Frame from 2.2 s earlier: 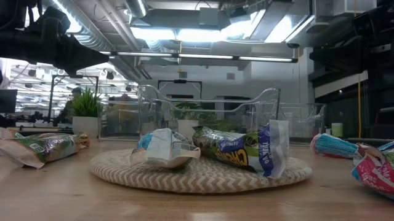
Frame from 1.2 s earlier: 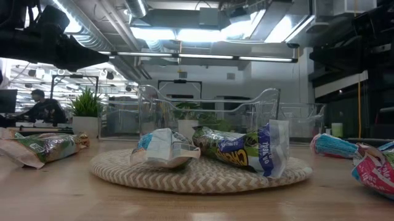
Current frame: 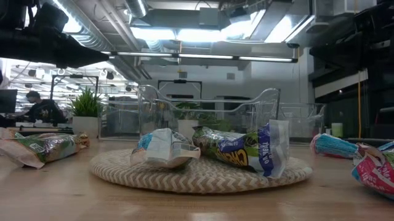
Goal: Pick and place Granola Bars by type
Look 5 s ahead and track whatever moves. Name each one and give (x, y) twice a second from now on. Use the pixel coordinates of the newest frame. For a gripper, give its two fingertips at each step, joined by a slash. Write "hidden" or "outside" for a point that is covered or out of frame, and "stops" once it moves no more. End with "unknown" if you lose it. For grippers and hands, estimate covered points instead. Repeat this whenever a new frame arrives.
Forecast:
robot's left gripper: (108, 58)/(108, 58) (107, 44)/(107, 43) (106, 45)/(106, 45) (67, 66)/(64, 61) (42, 83)/(31, 80) outside outside outside outside outside outside
robot's right gripper: (310, 53)/(309, 54) (312, 44)/(311, 45) (311, 38)/(308, 41) (307, 41)/(300, 47) (310, 39)/(301, 46) (310, 51)/(301, 58) stops

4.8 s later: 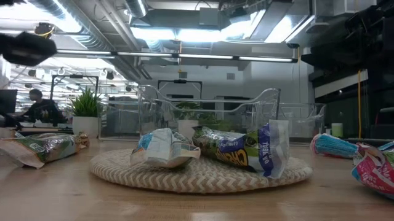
blue and white granola bar: hidden (9, 21) hidden hidden hidden hidden hidden (123, 5) (132, 7) (137, 7) (139, 7)
robot's right gripper: (310, 53)/(301, 59) (310, 52)/(301, 60) (310, 47)/(301, 54) (307, 48)/(300, 54) (306, 30)/(298, 38) (281, 2)/(272, 13) outside/(219, 1) outside outside outside outside

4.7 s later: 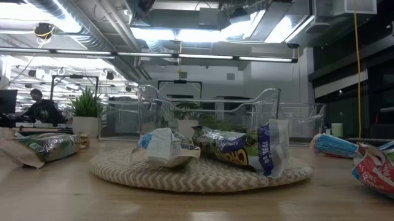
blue and white granola bar: (139, 7) (139, 7) (157, 9) (202, 13) (241, 32) (265, 56) (279, 80) (280, 110) (283, 123) (284, 128) (284, 129)
robot's left gripper: outside outside outside (117, 24)/(113, 22) (117, 60)/(114, 58) (121, 56)/(117, 53) (113, 73)/(108, 72) (111, 82)/(105, 81) stops
robot's right gripper: outside outside outside outside (248, 5)/(248, 7) (257, 40)/(259, 41) (268, 70)/(269, 70) (264, 99)/(265, 98) (264, 117)/(265, 117) stops

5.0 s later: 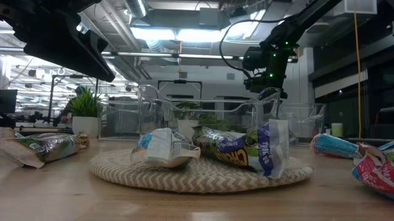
blue and white granola bar: (284, 130) (288, 138) stops
robot's left gripper: (112, 80)/(106, 78) (112, 80)/(106, 79) (108, 79)/(101, 77) (82, 79)/(71, 77) (53, 110)/(45, 110) (61, 116)/(57, 116) (62, 119)/(56, 121) (58, 130)/(51, 132) (59, 141)/(53, 143) (59, 142)/(56, 144) (61, 141)/(59, 142)
robot's right gripper: (262, 119)/(265, 119) (263, 113)/(267, 112) (254, 84)/(257, 85) (237, 21)/(233, 28) (237, 17)/(232, 23) outside/(238, 1) outside stops

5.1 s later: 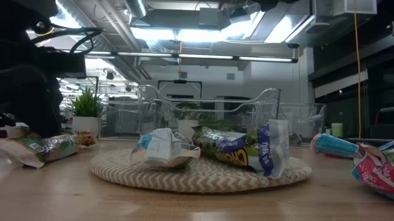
orange and light blue granola bar: (52, 138) (76, 91) (121, 20) (126, 21) (129, 29) (131, 36) (133, 51) (133, 76) (134, 101) (133, 113) (132, 114)
robot's left gripper: (61, 140)/(60, 141) (90, 96)/(86, 94) (131, 29)/(129, 25) (137, 29)/(136, 26) (137, 23)/(138, 20) (134, 29)/(136, 27) (140, 54)/(142, 53) (144, 77)/(147, 77) (136, 101)/(139, 101) (130, 109)/(132, 110) (131, 109)/(133, 109)
robot's right gripper: outside outside outside outside outside outside outside outside stops

